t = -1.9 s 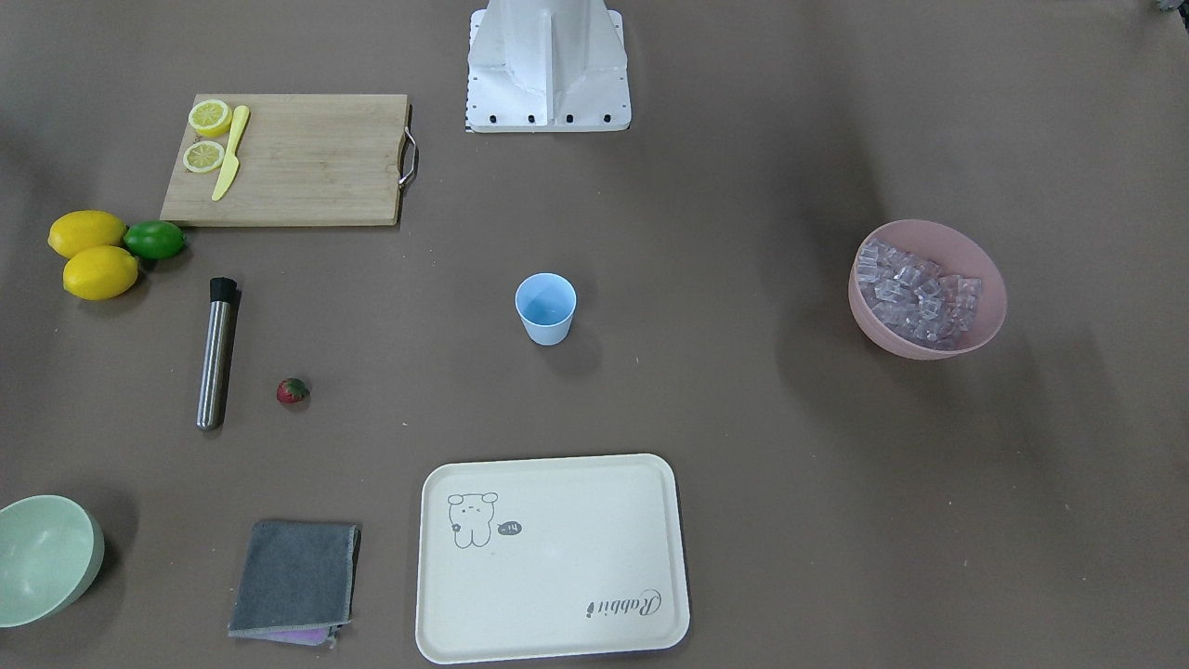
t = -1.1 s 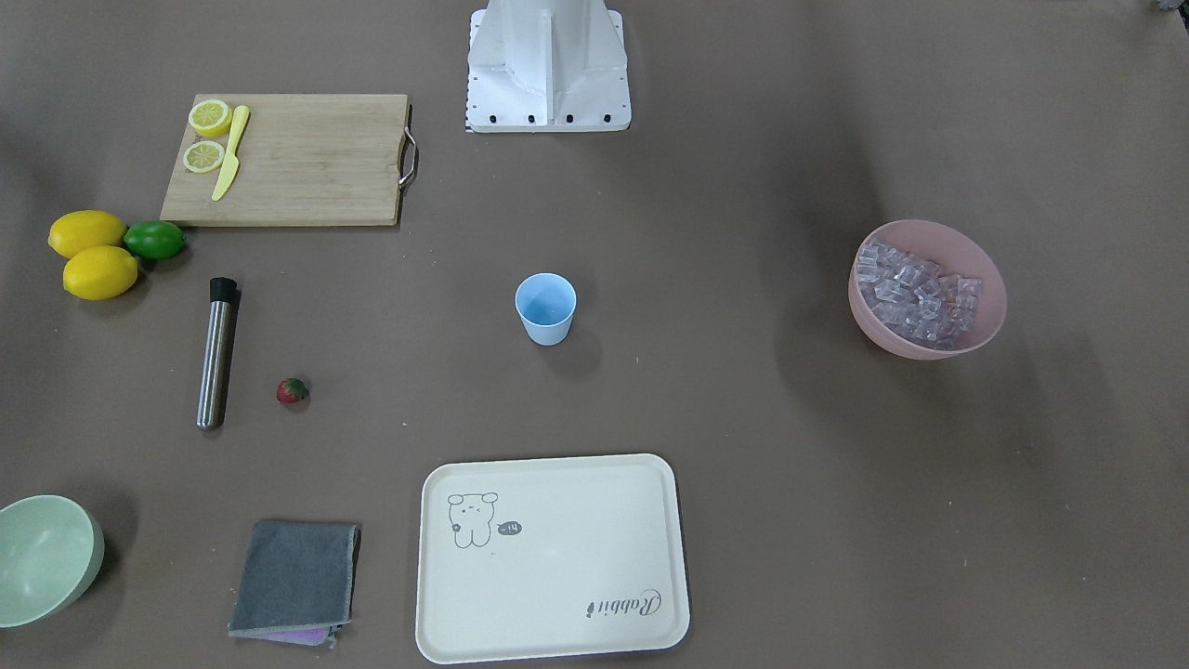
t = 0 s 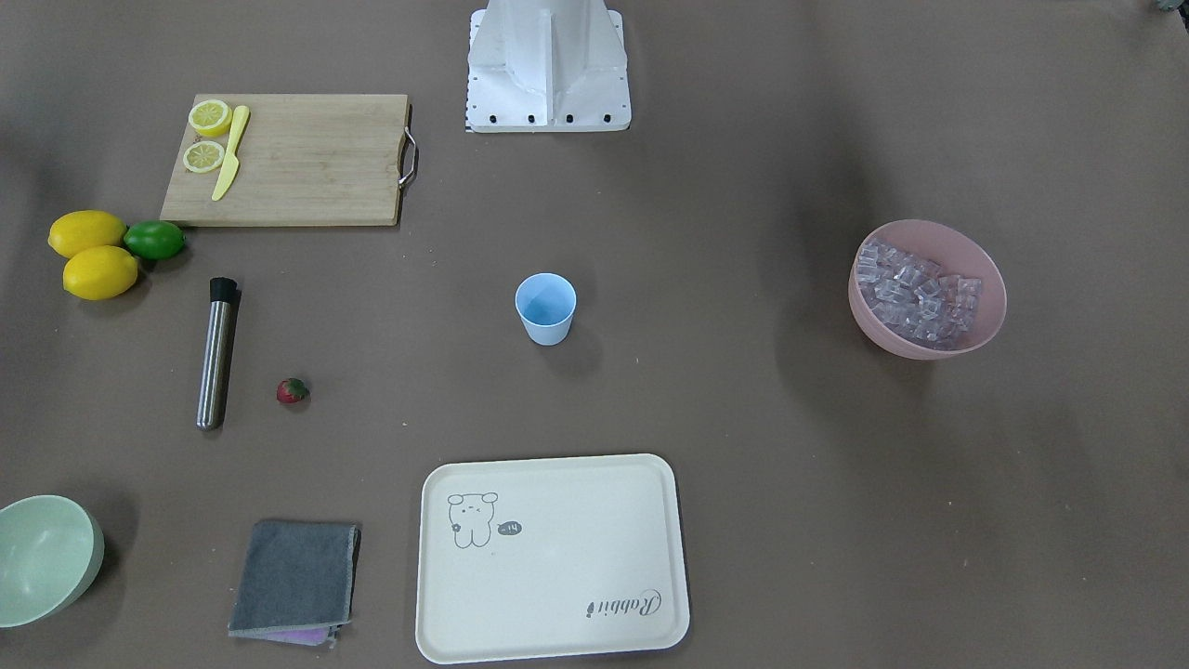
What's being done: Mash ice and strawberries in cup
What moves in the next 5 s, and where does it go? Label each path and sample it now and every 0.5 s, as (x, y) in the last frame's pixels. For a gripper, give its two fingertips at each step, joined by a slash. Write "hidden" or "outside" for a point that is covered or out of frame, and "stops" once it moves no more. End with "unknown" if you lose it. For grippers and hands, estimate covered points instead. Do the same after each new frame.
robot's left gripper: outside outside (1170, 272)/(1099, 254) (1048, 266)/(982, 239) (969, 284)/(913, 237) (952, 315)/(910, 264) (892, 313)/(860, 259) (889, 316)/(871, 262) (896, 315)/(891, 264) (899, 310)/(898, 259) (881, 304)/(883, 254)

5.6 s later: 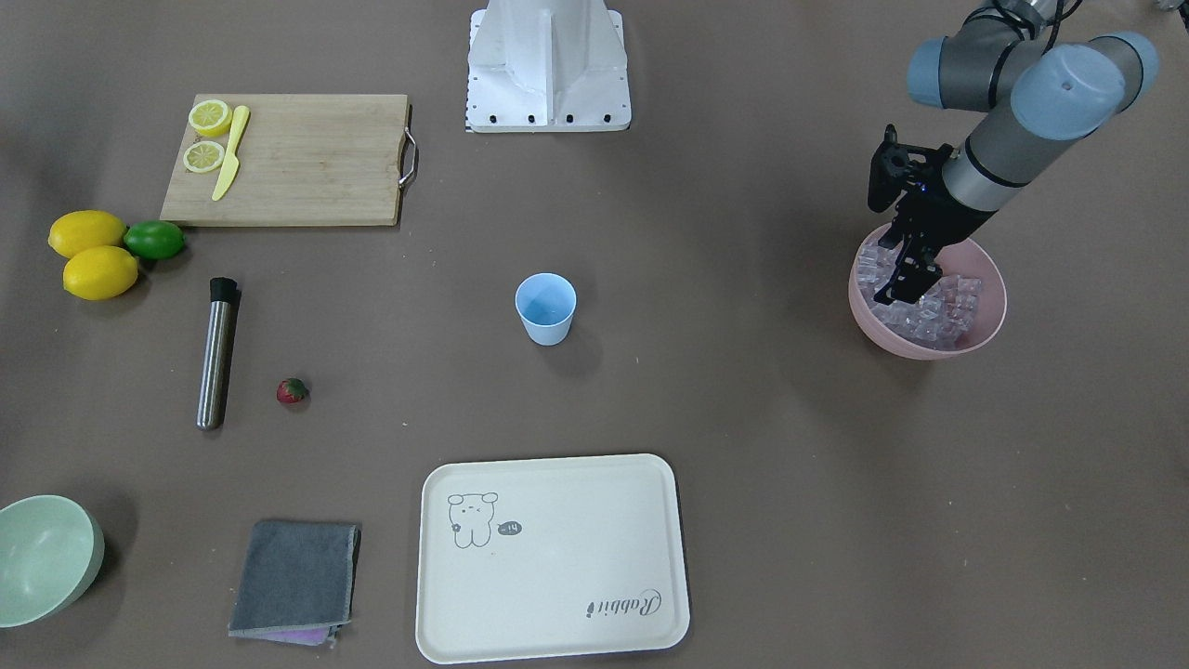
clear ice cube: (877, 266) (870, 263) (864, 260) (868, 260) (871, 260) (883, 260) (914, 260) (922, 271) (872, 265) (802, 255) (698, 248)
robot's left gripper: (877, 300)/(880, 249) (869, 298)/(873, 247) (860, 294)/(865, 247) (860, 292)/(865, 248) (867, 285)/(869, 258) (873, 280)/(874, 254) (913, 289)/(908, 258) (933, 290)/(909, 261) (902, 286)/(869, 268) (808, 258)/(779, 253) (697, 250)/(670, 252)

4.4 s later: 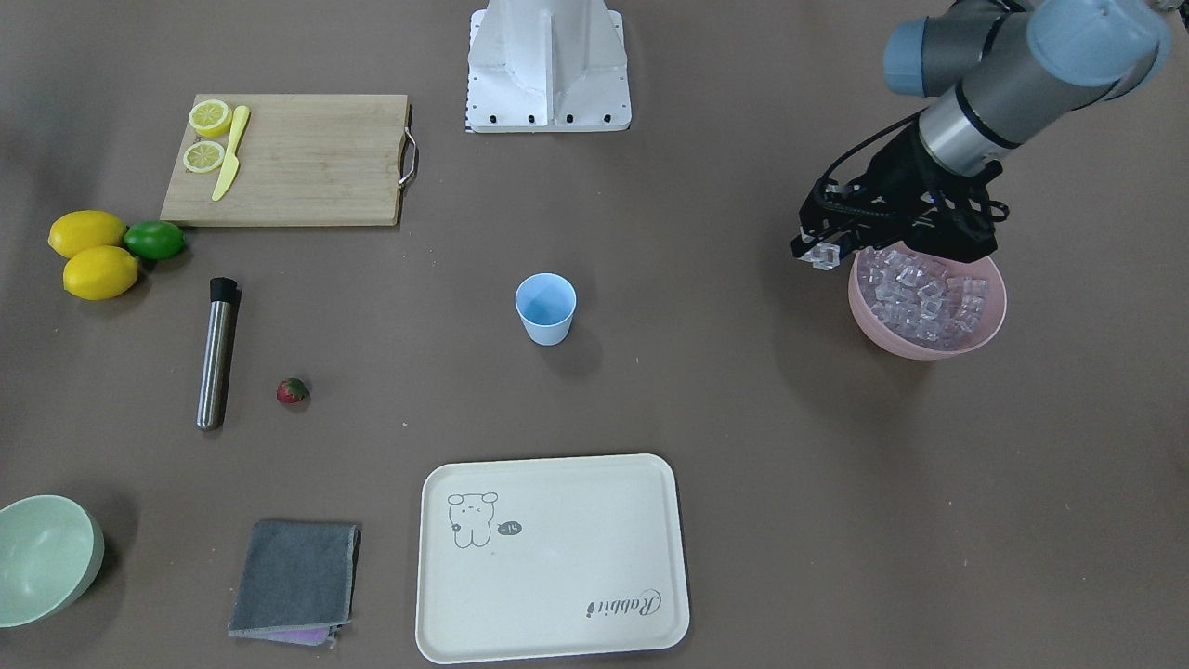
clear ice cube: (821, 256) (717, 250) (618, 244) (583, 256) (565, 276) (558, 281) (552, 284) (544, 302) stops
robot's left gripper: (829, 263)/(799, 256) (719, 250)/(691, 251) (624, 252)/(594, 255) (588, 264)/(558, 268) (572, 282)/(541, 286) (567, 295)/(536, 299) (560, 290)/(529, 294) (566, 292)/(518, 296) (580, 284)/(515, 286) (655, 265)/(589, 258) (775, 253)/(705, 244)

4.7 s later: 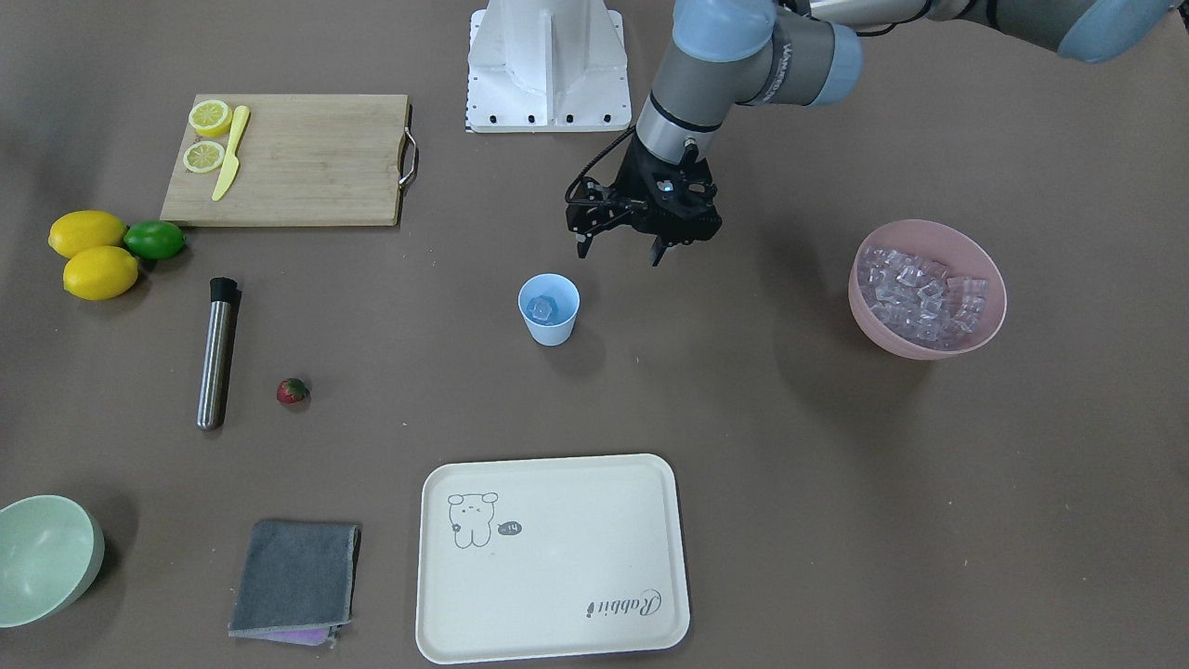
clear ice cube: (895, 279) (895, 279) (895, 279) (895, 279) (895, 279) (894, 279) (892, 281) (895, 282) (899, 284) (903, 286) (842, 295)
robot's left gripper: (693, 258)/(625, 250) (821, 255)/(750, 245) (894, 264)/(823, 253) (926, 275)/(858, 259) (919, 287)/(860, 270) (904, 287)/(868, 277) (902, 290)/(869, 280) (905, 294)/(874, 285) (902, 297)/(875, 288) (904, 293)/(887, 288) (903, 301)/(886, 295)

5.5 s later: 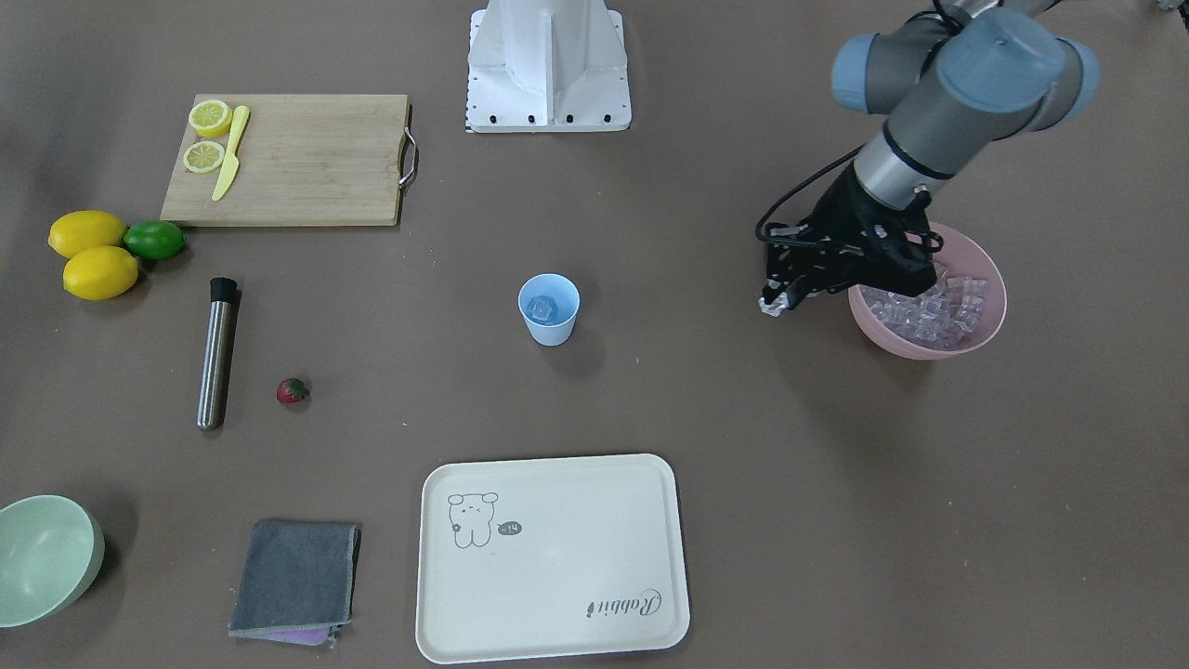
clear ice cube: (773, 305) (654, 303) (578, 298) (554, 299) (555, 310) stops
robot's left gripper: (788, 307)/(770, 303) (655, 311)/(638, 309) (576, 301)/(558, 301) (565, 300)/(545, 300) (603, 288)/(537, 285) (745, 273)/(671, 270) (995, 285)/(908, 276) outside/(1111, 243) outside/(1170, 218) stops
robot's right gripper: outside outside outside outside outside outside outside outside outside (148, 340)/(68, 338) (270, 357)/(195, 356)

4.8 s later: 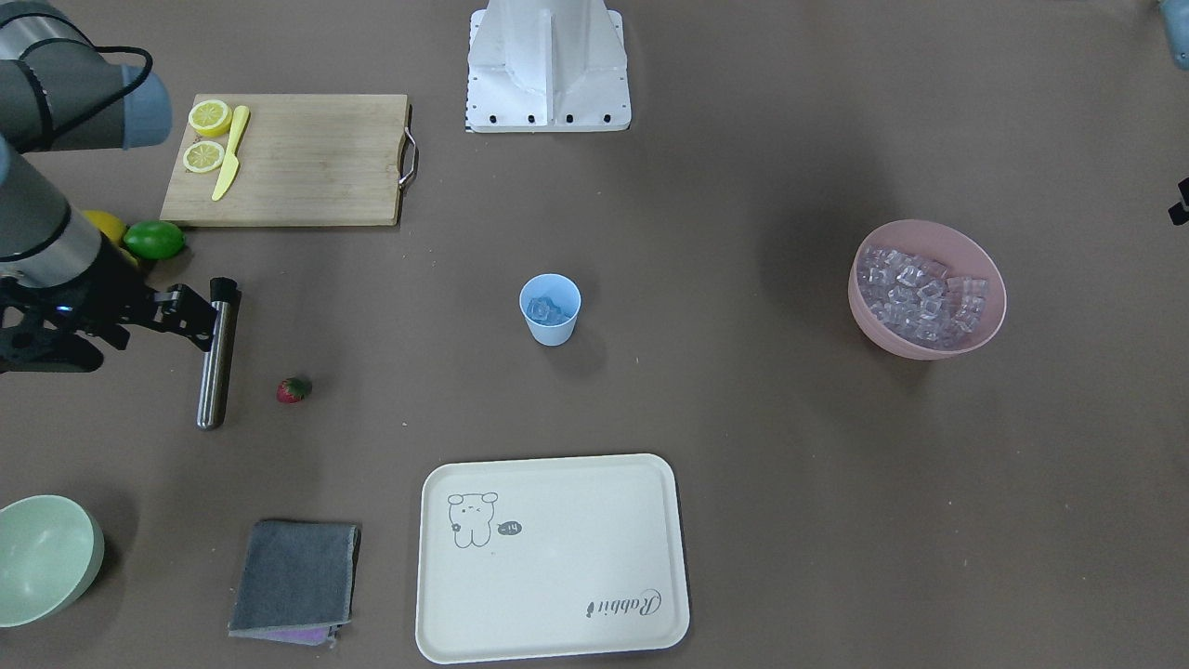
red strawberry: (292, 390) (292, 390) (292, 390) (293, 391) (295, 392) (335, 395) (418, 359) (496, 297) (533, 274) (544, 281) (555, 312)
robot's right gripper: (238, 348)/(162, 347) (295, 382)/(224, 384) (307, 392)/(239, 392) (316, 391)/(252, 390) (304, 395)/(278, 394) (347, 402)/(322, 403) (430, 377)/(403, 378) (518, 295)/(492, 296) (551, 278)/(526, 279) (559, 284)/(533, 284) (567, 288)/(504, 290)

